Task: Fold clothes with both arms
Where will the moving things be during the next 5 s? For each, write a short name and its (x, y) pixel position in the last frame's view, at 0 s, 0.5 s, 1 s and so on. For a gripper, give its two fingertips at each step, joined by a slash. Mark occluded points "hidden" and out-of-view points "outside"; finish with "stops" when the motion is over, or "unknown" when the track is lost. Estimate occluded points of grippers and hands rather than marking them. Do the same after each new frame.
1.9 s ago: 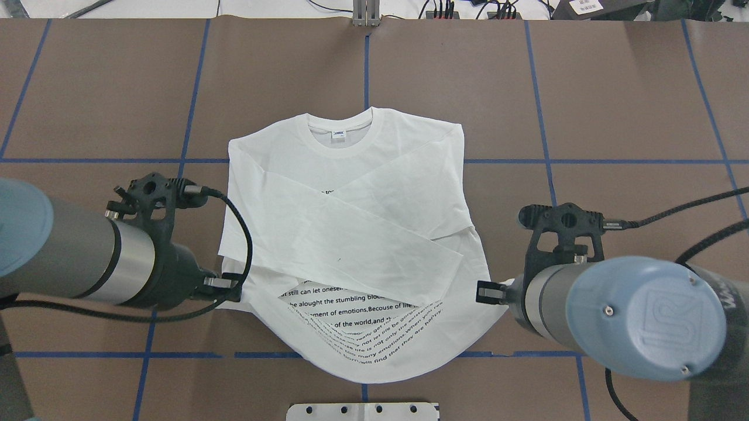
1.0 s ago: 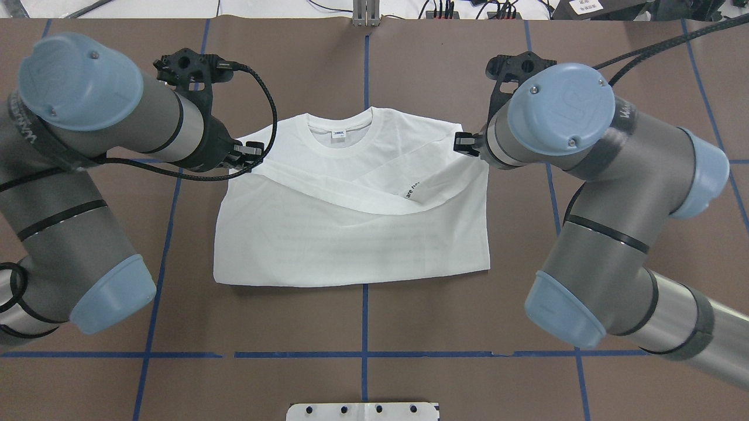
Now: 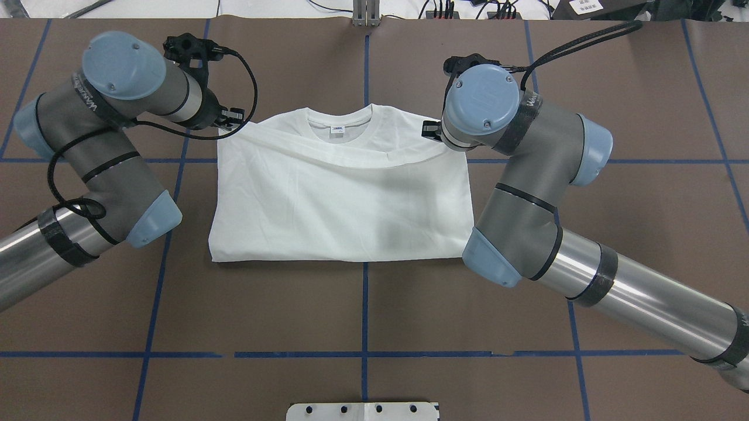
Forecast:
white T-shirt: (343, 188) (343, 187) (344, 187) (344, 187) (344, 187) (344, 187) (343, 186) (342, 186) (336, 181) (310, 161) (284, 142)
robot's left gripper: (229, 126)/(230, 126) (232, 130)/(233, 130) (232, 136)/(234, 136) (218, 130)/(244, 136) (196, 148)/(236, 160) (194, 209)/(233, 218) (213, 245)/(250, 252) (235, 251)/(244, 253) (208, 208)/(209, 208) (178, 132)/(180, 132) (182, 76)/(184, 77)
robot's right gripper: (453, 140)/(455, 141) (463, 137)/(465, 137) (473, 141)/(474, 141) (478, 125)/(504, 129) (514, 99)/(560, 101) (525, 93)/(570, 94) (524, 92)/(570, 94) (525, 92)/(570, 94) (525, 93)/(570, 95) (522, 94)/(567, 95) (479, 99)/(524, 106)

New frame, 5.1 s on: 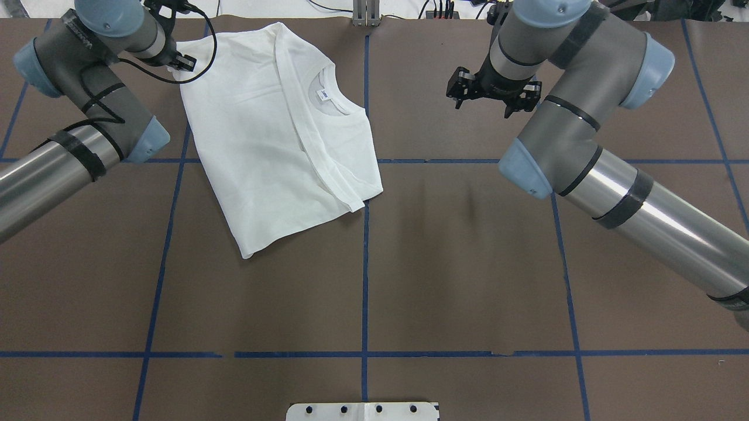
white T-shirt: (276, 136) (276, 136) (276, 136) (276, 136) (276, 136) (276, 136) (279, 138) (308, 162) (334, 187) (339, 195) (339, 195)
robot's left gripper: (177, 66)/(179, 67) (161, 55)/(193, 68) (156, 56)/(193, 70) (156, 56)/(193, 70) (156, 56)/(193, 71) (156, 57)/(193, 71) (156, 57)/(193, 71) (156, 57)/(193, 71) (155, 58)/(192, 72) (156, 58)/(193, 72) (162, 62)/(198, 75)
robot's right gripper: (458, 106)/(503, 114) (390, 126)/(431, 142) (360, 140)/(393, 162) (356, 158)/(387, 180) (357, 167)/(386, 187) (364, 174)/(379, 184) (370, 179)/(371, 180) (404, 199)/(405, 200) (421, 253)/(422, 254) (417, 259)/(434, 268) (425, 194)/(469, 210)

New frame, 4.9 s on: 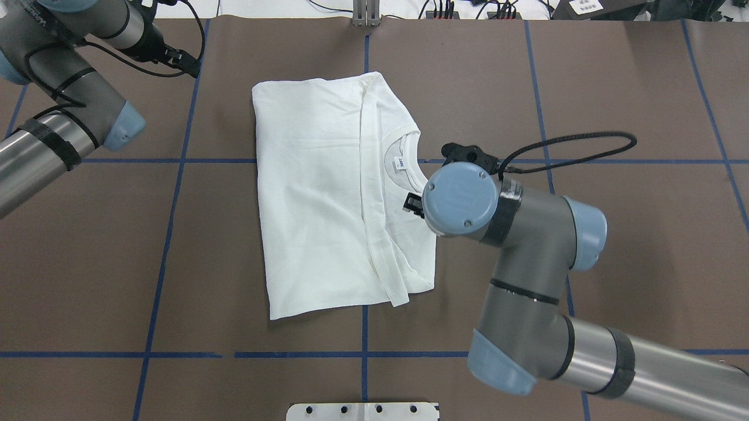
robot's right gripper: (423, 215)/(463, 230) (418, 144)/(461, 155) (405, 117)/(444, 127) (376, 101)/(414, 111) (353, 111)/(391, 121) (353, 110)/(390, 117) (355, 116)/(392, 120) (361, 119)/(398, 119) (378, 115)/(415, 110) (424, 111)/(460, 96) (435, 112)/(474, 98)

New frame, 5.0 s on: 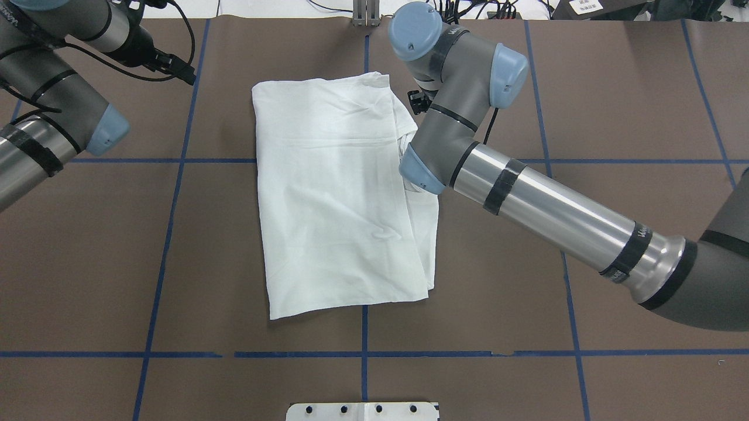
robot's left gripper: (159, 70)/(193, 83) (164, 98)/(199, 108) (195, 183)/(231, 190) (225, 261)/(263, 261) (260, 300)/(300, 295) (272, 308)/(300, 304) (272, 308)/(297, 305) (286, 307)/(287, 306) (291, 306)/(292, 305) (296, 305)/(297, 305) (298, 305)/(299, 305)
robot's right gripper: (435, 112)/(474, 98) (454, 128)/(497, 121) (487, 152)/(533, 156) (505, 183)/(548, 194) (506, 188)/(549, 200) (507, 189)/(550, 200) (506, 189)/(549, 200) (501, 193)/(544, 205) (467, 217)/(509, 241) (422, 245)/(457, 276) (420, 268)/(451, 297)

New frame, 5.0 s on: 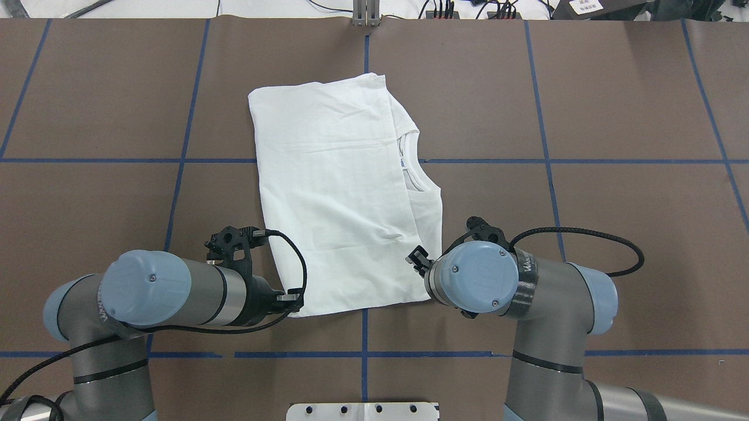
white T-shirt: (343, 196) (343, 196) (343, 196) (343, 196) (344, 198) (344, 199) (345, 201) (348, 209) (356, 235) (360, 243) (359, 219)
robot's left gripper: (298, 305)/(299, 305) (297, 304)/(298, 303) (297, 303)/(297, 303) (296, 303)/(297, 303) (295, 303)/(296, 303) (295, 303)/(296, 303) (295, 303)/(296, 303) (297, 307)/(298, 307) (286, 332)/(287, 332) (288, 301)/(289, 301) (284, 207)/(285, 207)
robot's right gripper: (420, 268)/(451, 297) (423, 269)/(453, 297) (425, 268)/(455, 295) (425, 269)/(452, 295) (419, 270)/(446, 295) (421, 272)/(444, 294) (428, 280)/(431, 283) (430, 281)/(433, 283) (439, 308)/(443, 311) (449, 293)/(453, 295) (432, 218)/(436, 220)

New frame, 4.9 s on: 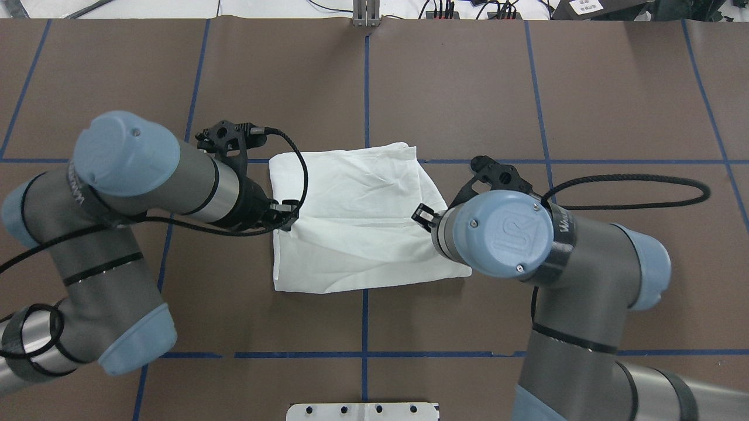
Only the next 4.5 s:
white T-shirt: (360, 222) (355, 210) (351, 191) (354, 178) (352, 170) stops
robot's left gripper: (289, 226)/(290, 226) (272, 171)/(272, 171) (271, 143)/(271, 143) (277, 128)/(278, 128) (270, 124)/(288, 125) (252, 138)/(292, 143) (261, 154)/(300, 162) (258, 113)/(297, 119) (254, 86)/(294, 92) (231, 72)/(270, 81)
robot's right gripper: (441, 235)/(444, 238) (409, 188)/(412, 190) (410, 153)/(414, 155) (414, 145)/(418, 147) (403, 123)/(430, 138) (401, 121)/(441, 142) (403, 122)/(443, 143) (402, 125)/(442, 145) (397, 134)/(437, 153) (430, 130)/(473, 140)

